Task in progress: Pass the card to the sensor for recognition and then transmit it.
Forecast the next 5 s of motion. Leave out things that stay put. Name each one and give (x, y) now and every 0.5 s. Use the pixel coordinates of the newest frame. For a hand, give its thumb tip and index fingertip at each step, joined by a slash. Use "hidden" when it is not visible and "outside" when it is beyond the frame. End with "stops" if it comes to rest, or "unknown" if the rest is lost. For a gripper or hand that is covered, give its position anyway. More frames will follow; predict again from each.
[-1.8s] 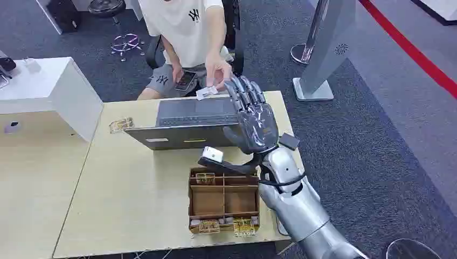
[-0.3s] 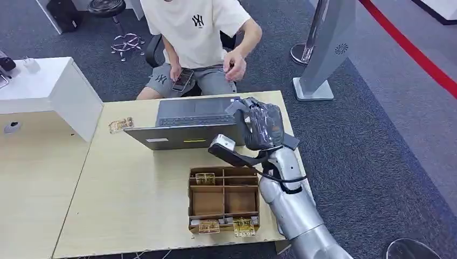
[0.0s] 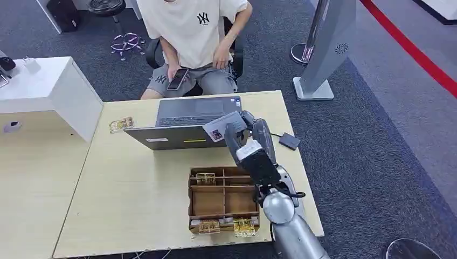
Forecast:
white photo ID card: (224, 126) (251, 154) (288, 177) (303, 181) (318, 185) (310, 191) (298, 195) (295, 200) (294, 203) stops
black smartphone: (178, 79) (169, 73) (172, 68) (172, 67) (171, 65) (169, 66) (168, 66) (168, 67) (170, 69) (177, 70) (184, 72)
robot hand: (230, 127)/(243, 114) (257, 155)/(272, 144) (293, 177)/(309, 168) (308, 182)/(323, 175) (323, 186)/(336, 181) (314, 191)/(326, 186) (302, 194)/(313, 189) (297, 198)/(310, 192) (296, 201)/(308, 193) stops
human hand on the left: (179, 69)/(171, 81) (172, 67)/(163, 74) (168, 63)/(164, 73) (169, 62)/(164, 71) (170, 61)/(163, 69) (166, 60)/(160, 69) (164, 60)/(158, 69) (164, 60)/(159, 70) (166, 62)/(161, 71) (172, 65)/(169, 73) (177, 68)/(176, 76)
human hand on the right: (215, 65)/(218, 69) (224, 53)/(228, 58) (216, 54)/(220, 59) (212, 52)/(217, 56) (209, 50)/(213, 54) (211, 50)/(216, 53) (212, 50)/(217, 52) (213, 45)/(218, 49) (214, 45)/(219, 51) (215, 53)/(219, 59) (215, 61)/(219, 66)

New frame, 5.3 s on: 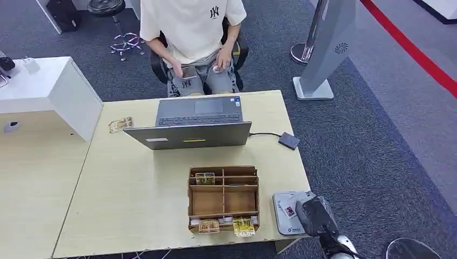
white photo ID card: (296, 205) (297, 203) (297, 199) (297, 198) (300, 199) (303, 200) (303, 203) (302, 207) (302, 210) (332, 189) (326, 163)
white round earbud case: (216, 69) (222, 69) (223, 69) (222, 69) hidden hidden hidden (203, 57) (206, 60) (211, 62) (212, 63)
robot hand: (298, 203)/(310, 195) (299, 201)/(310, 193) (300, 199)/(310, 188) (300, 198)/(311, 188) (303, 199)/(314, 189) (306, 199)/(317, 190) (307, 202)/(318, 192) (306, 206)/(316, 196) (307, 208)/(316, 198) (336, 189)/(351, 185) (330, 165)/(345, 161)
human hand on the left: (181, 70)/(181, 77) (185, 78)/(181, 85) (187, 79)/(182, 85) (185, 80)/(180, 86) (182, 80)/(178, 87) (178, 81)/(176, 87) (184, 72)/(184, 79) (196, 58)/(198, 66) (201, 56)/(204, 64) (206, 60)/(206, 67) (207, 61)/(206, 68)
human hand on the right: (215, 66)/(219, 71) (220, 65)/(225, 70) (221, 66)/(226, 71) (220, 67)/(224, 72) (218, 67)/(221, 72) (216, 67)/(218, 72) (211, 63)/(213, 68) (205, 56)/(205, 62) (209, 57)/(209, 63) (212, 59)/(212, 66) (212, 60)/(212, 67)

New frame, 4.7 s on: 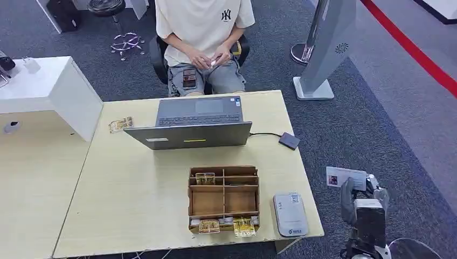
white photo ID card: (346, 179) (313, 153) (275, 120) (266, 93) (279, 85) (286, 88) (287, 93) (285, 97) (274, 102) (239, 78) (209, 56)
white round earbud case: (213, 63) (211, 63) (211, 63) (213, 63) (230, 73) (247, 91) (256, 111) stops
robot hand: (350, 180)/(368, 178) (317, 155)/(330, 150) (276, 124)/(280, 116) (264, 99)/(263, 89) (277, 91)/(276, 80) (283, 94)/(284, 83) (285, 100)/(285, 90) (285, 104)/(287, 94) (283, 117)/(285, 84) (278, 136)/(274, 104) (267, 159)/(254, 131)
human hand on the left: (208, 62)/(207, 69) (206, 61)/(206, 68) (196, 64)/(193, 71) (189, 68)/(182, 79) (185, 73)/(178, 86) (185, 72)/(179, 87) (188, 67)/(181, 86) (188, 67)/(181, 85) (188, 68)/(181, 86) (185, 69)/(179, 87) (183, 70)/(179, 87)
human hand on the right: (213, 59)/(214, 67) (211, 60)/(211, 67) (211, 60)/(211, 67) (213, 59)/(214, 67) (229, 69)/(233, 76) (243, 80)/(250, 90) (249, 89)/(259, 102) (278, 94)/(287, 93) (271, 94)/(283, 92) (239, 74)/(244, 77) (211, 56)/(209, 63)

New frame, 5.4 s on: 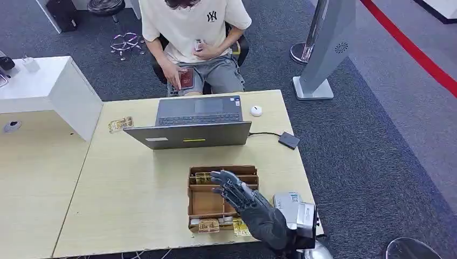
white photo ID card: (199, 46) (201, 47) (205, 64) (200, 63) (200, 62) (200, 62) (200, 62) (199, 62) (198, 62) (196, 59) (197, 57)
robot hand: (239, 190)/(212, 173) (208, 215)/(188, 217) (213, 238)/(197, 202) (212, 229)/(216, 176) (219, 212)/(223, 173) (230, 197)/(228, 175) (237, 192)/(236, 173) (239, 190)/(239, 170) (238, 189)/(238, 169) (237, 191)/(241, 173) (241, 188)/(243, 179)
human hand on the left: (186, 70)/(180, 88) (186, 70)/(179, 88) (193, 65)/(189, 76) (199, 60)/(198, 69) (199, 59)/(200, 68) (198, 58)/(200, 68) (196, 57)/(199, 67) stops
human hand on the right: (201, 46)/(195, 54) (204, 47)/(199, 52) (207, 61)/(209, 69) (202, 59)/(203, 68) (200, 57)/(201, 67) stops

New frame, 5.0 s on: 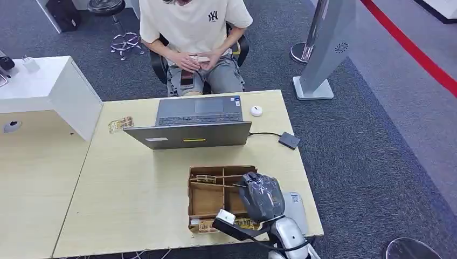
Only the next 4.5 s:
white photo ID card: (197, 57) (195, 57) (199, 52) (199, 50) (198, 56) (181, 68) (167, 73) (159, 76) (166, 77) (175, 77)
gold hotel card: (241, 185) (242, 184) (264, 166) (285, 157) (270, 151) (235, 126) (221, 104) (208, 84) (192, 75) (184, 79)
robot hand: (241, 188)/(243, 179) (241, 187)/(241, 178) (266, 174)/(267, 167) (289, 167)/(289, 160) (276, 159)/(276, 153) (237, 129)/(237, 122) (221, 109)/(219, 101) (212, 104)/(209, 82) (210, 125)/(221, 73) (214, 147)/(246, 79)
human hand on the left: (195, 54)/(199, 68) (194, 51)/(198, 65) (194, 45)/(195, 58) (196, 44)/(197, 57) (195, 51)/(199, 64) (180, 62)/(179, 77) (167, 65)/(162, 80) (160, 67)/(154, 82) (165, 69)/(162, 84) (172, 70)/(174, 87)
human hand on the right: (199, 55)/(203, 67) (199, 53)/(202, 65) (200, 47)/(203, 61) (200, 46)/(202, 59) (203, 52)/(203, 64) (209, 58)/(209, 70) (215, 76)/(220, 79) (211, 81)/(219, 77) (195, 71)/(199, 71) (186, 74)/(188, 78)

